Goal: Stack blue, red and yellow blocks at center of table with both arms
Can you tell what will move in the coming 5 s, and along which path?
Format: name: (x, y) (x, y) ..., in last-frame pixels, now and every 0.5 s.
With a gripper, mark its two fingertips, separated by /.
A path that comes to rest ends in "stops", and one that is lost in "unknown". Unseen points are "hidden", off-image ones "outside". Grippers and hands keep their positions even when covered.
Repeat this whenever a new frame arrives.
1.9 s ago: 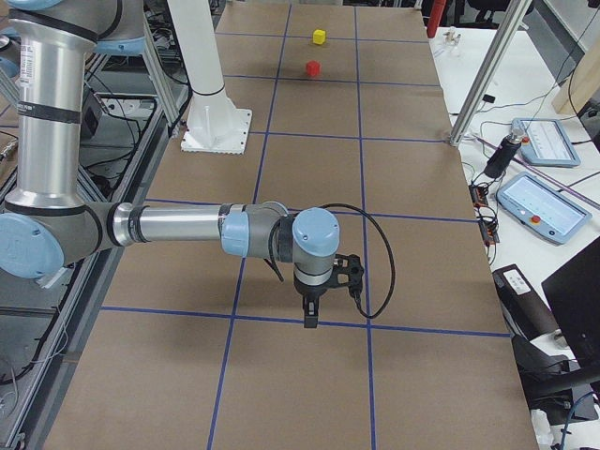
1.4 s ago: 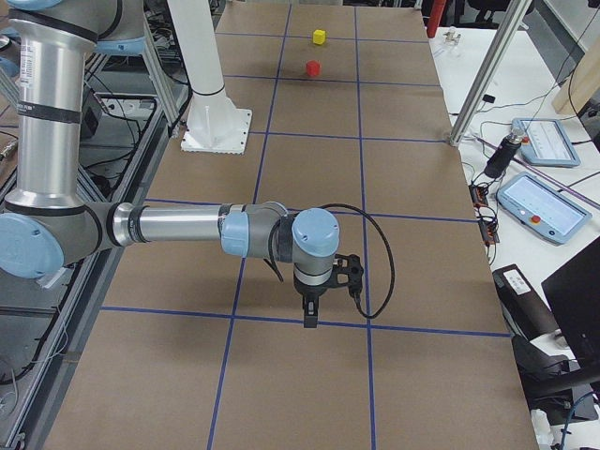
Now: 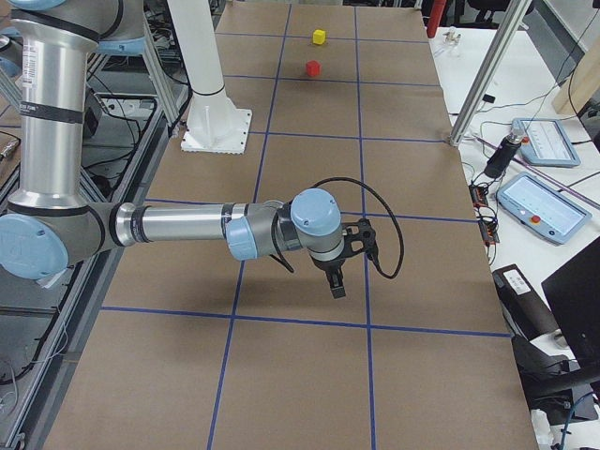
blue block: hidden hidden hidden (304, 226) (307, 220) (310, 214) (313, 208) (330, 169) (342, 136) (338, 133) (337, 132)
robot's right gripper: (331, 257)/(339, 290) (330, 217)/(333, 246) (318, 204)/(317, 227) (304, 211)/(305, 232) (300, 214)/(302, 235) (300, 220)/(302, 236) (311, 202)/(313, 213) (330, 163)/(331, 172) (340, 132)/(339, 140) (335, 129)/(334, 137) (337, 122)/(336, 136)

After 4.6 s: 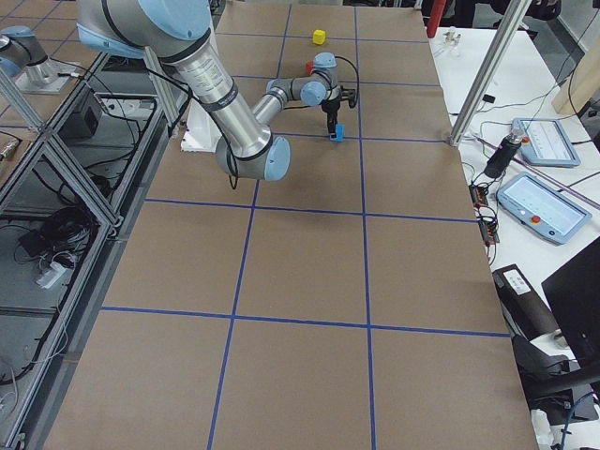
red block: (312, 68) (312, 68) (312, 68) (312, 68) (312, 68) (312, 68) (312, 68) (312, 67) (316, 71) (329, 86) (337, 100)
robot's left gripper: outside outside outside (356, 5)/(347, 13) (336, 38)/(325, 44) (323, 60)/(311, 67) (316, 67)/(304, 74) (313, 71)/(306, 75) (319, 66)/(313, 70) (334, 77)/(330, 82) (341, 106)/(340, 113)
robot's right gripper: (335, 127)/(334, 138) (342, 118)/(341, 132) (378, 120)/(379, 137) (397, 157)/(404, 178) (389, 215)/(404, 241) (367, 256)/(383, 286) (365, 259)/(380, 290) (364, 261)/(379, 292) (359, 273)/(370, 305) (342, 298)/(349, 332) (341, 300)/(348, 334)

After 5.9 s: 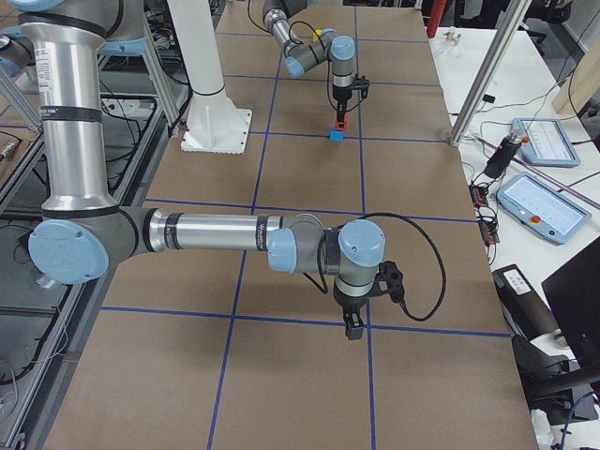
robot's left gripper: (343, 121)/(341, 128) (341, 121)/(339, 129) (340, 122)/(339, 129) (340, 121)/(338, 129) (340, 112)/(336, 124) (338, 95)/(333, 106) (347, 55)/(337, 65) (341, 19)/(331, 26) (323, 14)/(316, 22) (319, 19)/(315, 26) (318, 26)/(313, 33)

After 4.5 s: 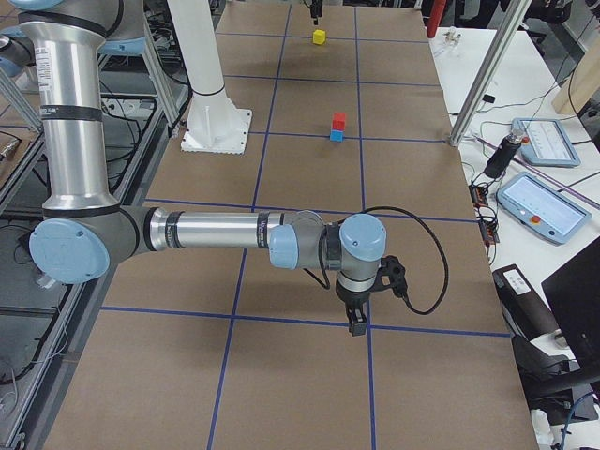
yellow block: (319, 37) (319, 37) (319, 37) (319, 37) (320, 38) (323, 44) (331, 61) (338, 78) (342, 92) (339, 101) (336, 111)
robot's left gripper: (319, 19)/(315, 26) (318, 26)/(313, 33) (321, 30)/(314, 38) (323, 33)/(316, 41) (320, 38)/(315, 43) (326, 41)/(321, 45) (343, 43)/(339, 47) (348, 66)/(346, 72) (342, 100)/(341, 107) (336, 111)/(335, 118) (335, 111)/(334, 119)

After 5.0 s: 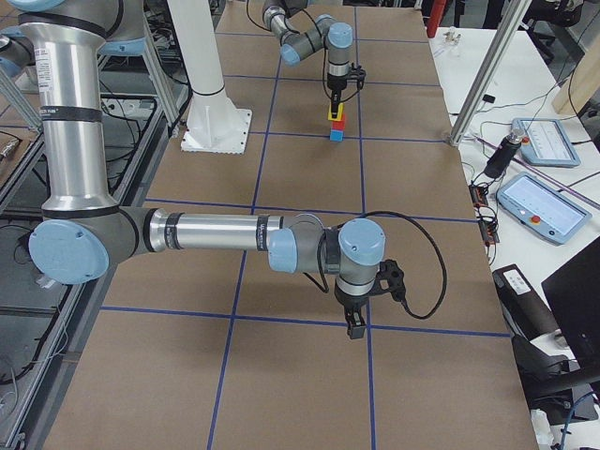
robot's left gripper: (335, 111)/(334, 119) (337, 110)/(336, 118) (338, 110)/(337, 118) (338, 108)/(336, 119) (340, 103)/(338, 116) (350, 77)/(347, 89) (359, 31)/(352, 40) outside/(347, 4) outside outside outside

